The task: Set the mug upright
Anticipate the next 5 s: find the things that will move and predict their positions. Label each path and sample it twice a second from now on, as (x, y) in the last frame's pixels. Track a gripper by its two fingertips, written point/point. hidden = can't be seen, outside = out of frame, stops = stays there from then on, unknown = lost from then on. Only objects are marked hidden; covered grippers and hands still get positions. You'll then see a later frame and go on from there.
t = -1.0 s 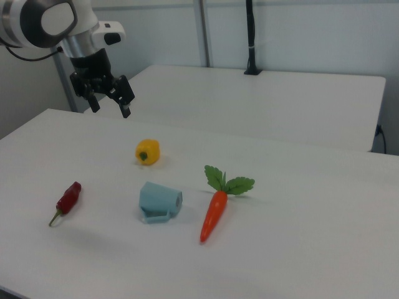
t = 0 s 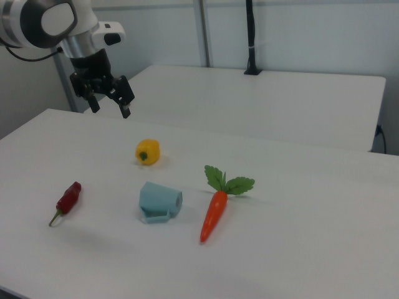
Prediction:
light blue mug: (160, 202) (160, 202) (160, 202) (160, 202) (160, 202) (160, 202) (160, 202) (160, 202) (161, 201) (155, 199) (139, 191)
gripper: (127, 116)/(99, 111) (127, 116)/(99, 112) (126, 120)/(99, 115) (127, 125)/(101, 120) (129, 146)/(106, 147) (143, 166)/(123, 171) (158, 180)/(140, 189) (169, 184)/(152, 197) (177, 193)/(166, 203) (174, 193)/(172, 195) (158, 197)/(157, 197)

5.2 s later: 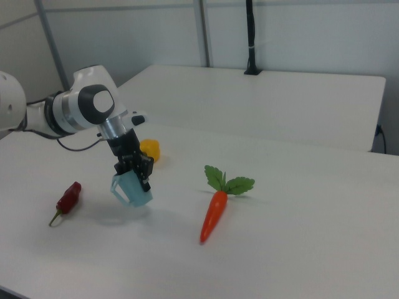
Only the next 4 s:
light blue mug: (132, 188) (150, 177) (168, 166) (165, 170) stops
gripper: (148, 190)/(146, 190) (156, 169)/(154, 169) (184, 171)/(181, 170) (179, 177)/(177, 177) (179, 175)/(175, 174) (187, 171)/(163, 166) (159, 133)/(129, 125) (111, 104)/(82, 93) (123, 107)/(94, 97)

